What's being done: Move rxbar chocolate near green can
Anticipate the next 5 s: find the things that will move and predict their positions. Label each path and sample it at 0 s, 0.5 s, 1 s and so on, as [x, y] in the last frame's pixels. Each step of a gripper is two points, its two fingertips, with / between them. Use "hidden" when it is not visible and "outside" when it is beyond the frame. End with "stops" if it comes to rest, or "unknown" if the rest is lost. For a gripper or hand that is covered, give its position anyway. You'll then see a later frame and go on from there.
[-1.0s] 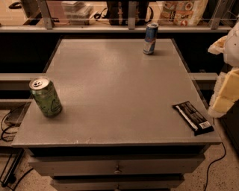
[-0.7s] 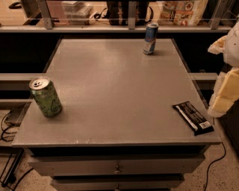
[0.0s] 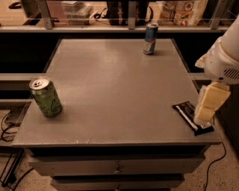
black rxbar chocolate bar: [193, 118] [193, 118] [193, 118] [193, 117] [193, 116] [191, 115] [189, 110] [180, 89] [178, 79] [166, 87] [141, 97]
robot gripper: [199, 122]/[197, 65] [190, 127]/[191, 77] [186, 131]/[193, 85] [187, 131]/[194, 95] [189, 128]/[194, 105] [191, 125]/[193, 110] [189, 120]/[191, 107] [183, 100]/[184, 86] [181, 90]/[182, 75] [170, 98]/[170, 84] [146, 107]/[146, 93]

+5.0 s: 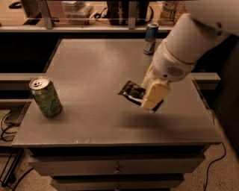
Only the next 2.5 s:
black rxbar chocolate bar: [141, 97] [125, 99] [109, 102] [94, 106] [83, 112] [78, 112]
robot gripper: [146, 107]/[146, 93] [130, 110]/[130, 96] [114, 113]/[114, 99] [99, 117]/[99, 103] [87, 122]/[87, 109] [79, 120]/[81, 108]

